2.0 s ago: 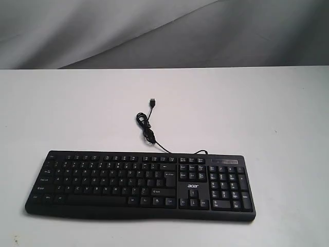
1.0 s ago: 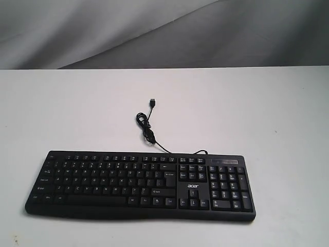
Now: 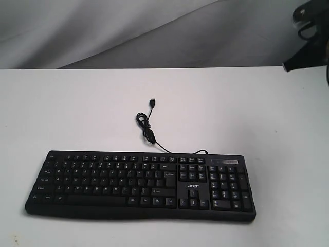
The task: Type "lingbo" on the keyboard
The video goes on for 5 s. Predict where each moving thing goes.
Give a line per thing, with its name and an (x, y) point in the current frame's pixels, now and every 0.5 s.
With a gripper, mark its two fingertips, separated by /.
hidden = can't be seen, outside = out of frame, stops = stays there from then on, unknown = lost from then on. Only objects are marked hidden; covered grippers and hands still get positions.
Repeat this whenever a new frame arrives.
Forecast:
robot's right gripper: (315, 44)/(315, 44) (137, 125)/(137, 125) (124, 162)/(124, 162) (123, 175)/(123, 175) (126, 179)/(126, 179) (127, 181)/(127, 181) (120, 169)/(120, 169) (119, 169)/(119, 169) (118, 167)/(118, 167) (119, 171)/(119, 171) (105, 169)/(105, 169)

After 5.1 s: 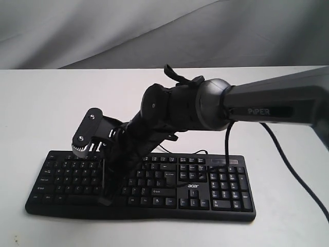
robot's right gripper: (102, 174)/(102, 174) (101, 186)/(101, 186) (103, 189)/(103, 189) (85, 171)/(85, 171) (88, 181)/(88, 181) (88, 178)/(88, 178) (90, 180)/(90, 180) (88, 179)/(88, 179) (91, 185)/(91, 185) (92, 187)/(92, 187) (94, 189)/(94, 189)

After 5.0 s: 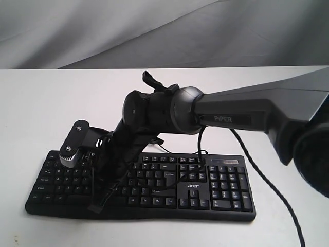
robot's right gripper: (94, 189)/(94, 189) (127, 169)/(127, 169) (125, 169)/(125, 169) (125, 170)/(125, 170) (126, 172)/(126, 172) (124, 158)/(124, 158) (139, 26)/(139, 26) outside outside outside outside

